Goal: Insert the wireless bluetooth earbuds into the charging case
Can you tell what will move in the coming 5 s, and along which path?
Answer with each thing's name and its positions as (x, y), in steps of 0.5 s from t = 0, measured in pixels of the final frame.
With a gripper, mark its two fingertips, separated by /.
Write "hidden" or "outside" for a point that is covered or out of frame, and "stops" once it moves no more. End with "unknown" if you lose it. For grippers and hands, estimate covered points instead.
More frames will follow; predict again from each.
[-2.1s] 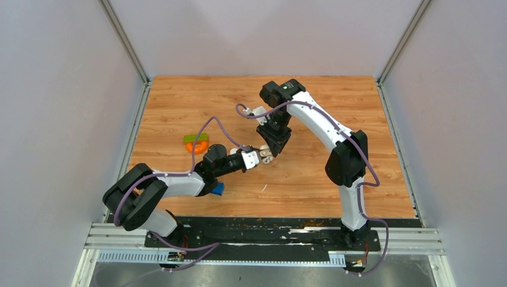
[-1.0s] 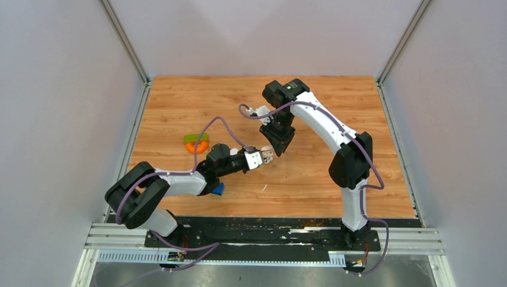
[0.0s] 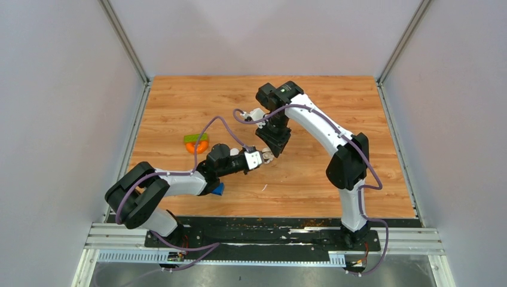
small beige charging case: (267, 154) (267, 154) (267, 154) (267, 155) (267, 154) (268, 151) (268, 144) stops
robot's left gripper: (267, 154)/(268, 159) (267, 155)/(269, 160) (268, 155)/(269, 160) (268, 155)/(270, 160) (268, 155)/(270, 160) (270, 153)/(272, 158) (268, 144)/(269, 149) stops
robot's right gripper: (277, 156)/(279, 153) (276, 156)/(278, 153) (276, 157)/(278, 154) (275, 158)/(277, 155) (272, 159)/(277, 151) (274, 150)/(282, 138) (288, 140)/(292, 126) (271, 141)/(272, 125) (272, 149)/(272, 133) (270, 147)/(270, 132) (275, 156)/(275, 139)

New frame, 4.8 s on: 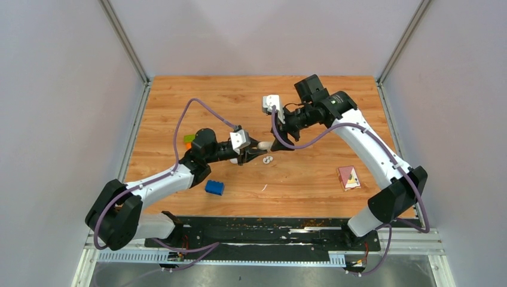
small beige charging case: (265, 146) (268, 138) (268, 137) (283, 140) (283, 140) (283, 140) (283, 140) (283, 140) (283, 140) hidden (283, 140)
robot's left gripper: (266, 146)/(267, 151) (267, 141)/(269, 144) (264, 142)/(269, 142) (246, 133)/(254, 133) (201, 126)/(212, 127) (200, 136)/(211, 136) (202, 137)/(212, 136) (200, 137)/(211, 136) (200, 137)/(210, 136) (198, 137)/(209, 137) (209, 145)/(218, 144)
robot's right gripper: (271, 150)/(271, 134) (282, 157)/(283, 142) (285, 159)/(288, 143) (280, 152)/(283, 139) (249, 150)/(248, 138) (246, 156)/(242, 143) (238, 160)/(233, 148) (236, 166)/(231, 155) (237, 171)/(231, 153) (233, 165)/(230, 156) (242, 163)/(241, 155)

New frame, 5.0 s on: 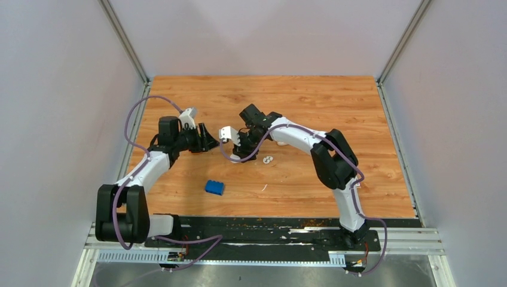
white oval charging case: (237, 157) (235, 145) (234, 140) (235, 137) (236, 136) (240, 136) (251, 132) (257, 129) (259, 127) stops
robot's left gripper: (210, 144)/(219, 143) (226, 137)/(231, 137) (230, 136)/(234, 135) (236, 132)/(238, 132) (239, 132)/(241, 131) (242, 133)/(243, 133) (247, 124)/(248, 128) (259, 124)/(260, 129) stops
robot's right gripper: (242, 161)/(241, 153) (240, 148)/(241, 139) (240, 143)/(240, 134) (241, 141)/(242, 132) (241, 140)/(243, 131) (243, 147)/(246, 127) (273, 118)/(274, 106) (267, 138)/(266, 127) (266, 134)/(265, 129) (266, 130)/(266, 126) (267, 130)/(267, 125)

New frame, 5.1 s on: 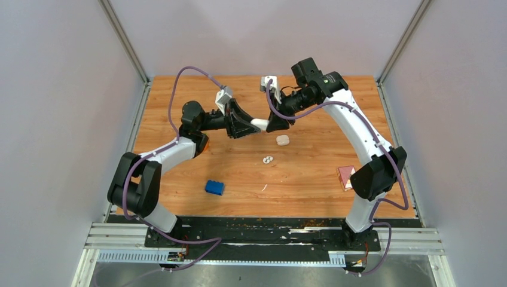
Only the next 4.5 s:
white oval charging case: (260, 124) (259, 123) (260, 122) (261, 121) (262, 120) (262, 118) (248, 106) (234, 100) (230, 101) (229, 102)
robot's left gripper: (260, 124)/(261, 129) (261, 123)/(261, 130) (261, 125)/(262, 128) (262, 124)/(262, 128) (264, 124)/(264, 128) (265, 124)/(265, 128) (249, 111)/(250, 114) (234, 105)/(236, 109) (230, 106)/(232, 109) (230, 108)/(232, 111)
robot's right gripper: (267, 130)/(267, 125) (266, 129)/(267, 124) (267, 128)/(267, 123) (266, 132)/(268, 122) (267, 120)/(271, 114) (267, 112)/(270, 106) (292, 117)/(293, 114) (275, 148)/(276, 146) (262, 155)/(263, 153) (263, 159)/(264, 156)

